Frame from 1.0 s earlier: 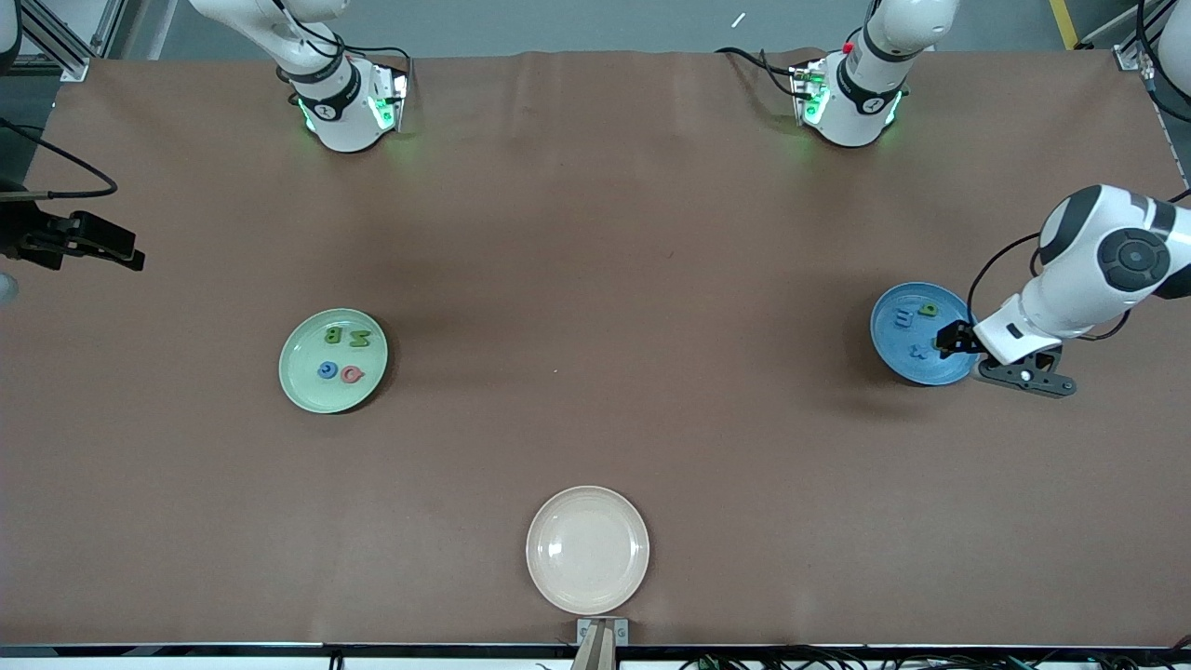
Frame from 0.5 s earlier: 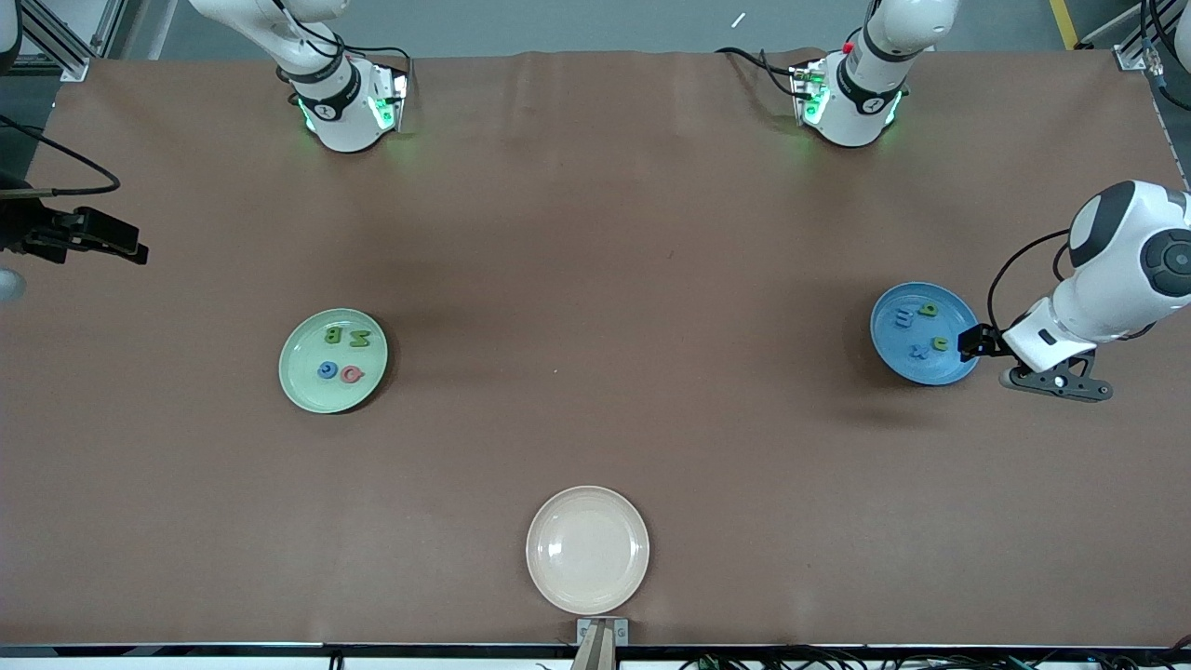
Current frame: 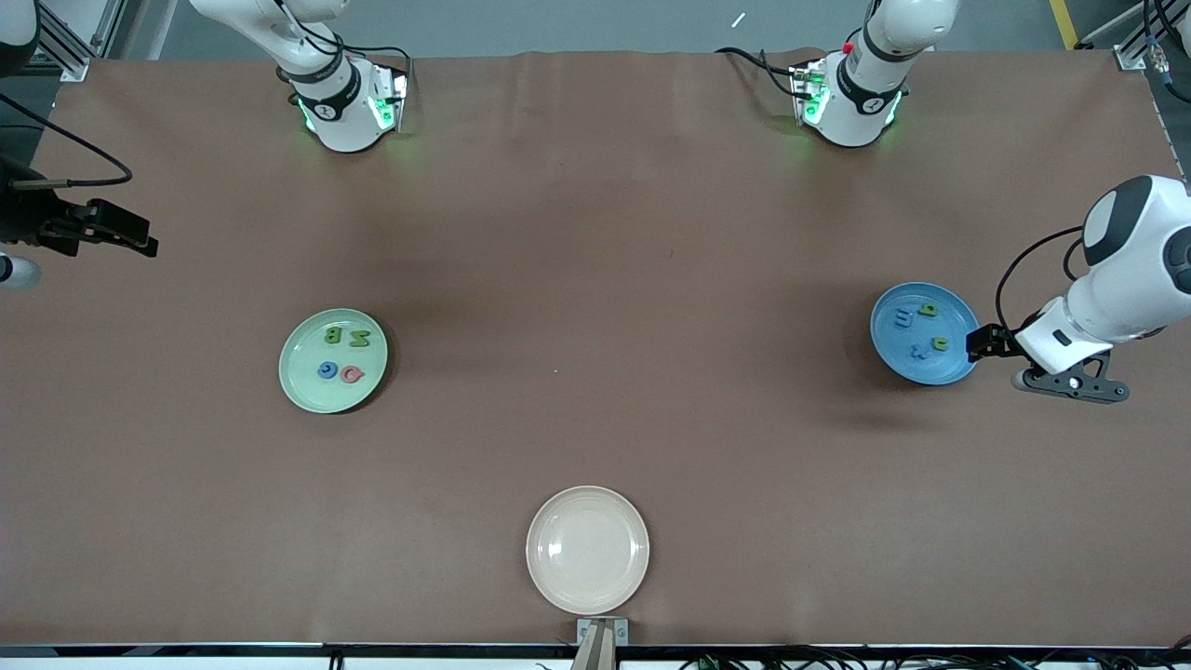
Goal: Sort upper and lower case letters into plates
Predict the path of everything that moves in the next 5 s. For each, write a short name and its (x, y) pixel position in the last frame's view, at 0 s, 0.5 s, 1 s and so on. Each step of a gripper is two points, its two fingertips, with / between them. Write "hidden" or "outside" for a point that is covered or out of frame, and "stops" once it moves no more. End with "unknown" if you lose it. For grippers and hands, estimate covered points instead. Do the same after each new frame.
robot's left gripper: (974, 358)/(1033, 367) (989, 343)/(1047, 352) (973, 345)/(1037, 352) (1000, 321)/(1070, 326) (1028, 298)/(1103, 302) (1065, 270)/(1147, 273) (1074, 286)/(1159, 290) (1080, 284)/(1166, 288) (1075, 261)/(1162, 263) (1074, 255)/(1160, 254) (1070, 254)/(1154, 254)
robot's right gripper: (81, 250)/(153, 250) (85, 241)/(156, 242) (87, 235)/(158, 235) (84, 229)/(156, 229) (77, 223)/(150, 224) (78, 226)/(149, 226) (75, 231)/(147, 230) stops

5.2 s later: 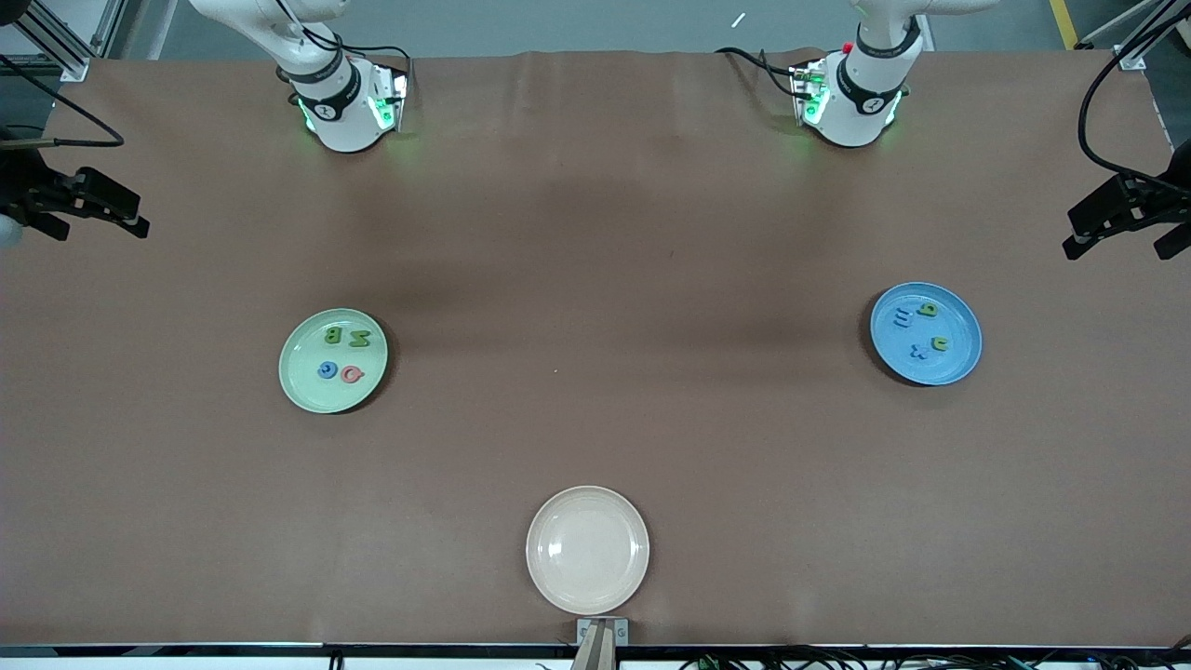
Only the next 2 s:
robot's left gripper: (1069, 254)/(1153, 254) (1069, 255)/(1153, 254) (1050, 238)/(1130, 235) (1042, 233)/(1122, 231) (1038, 233)/(1115, 232)

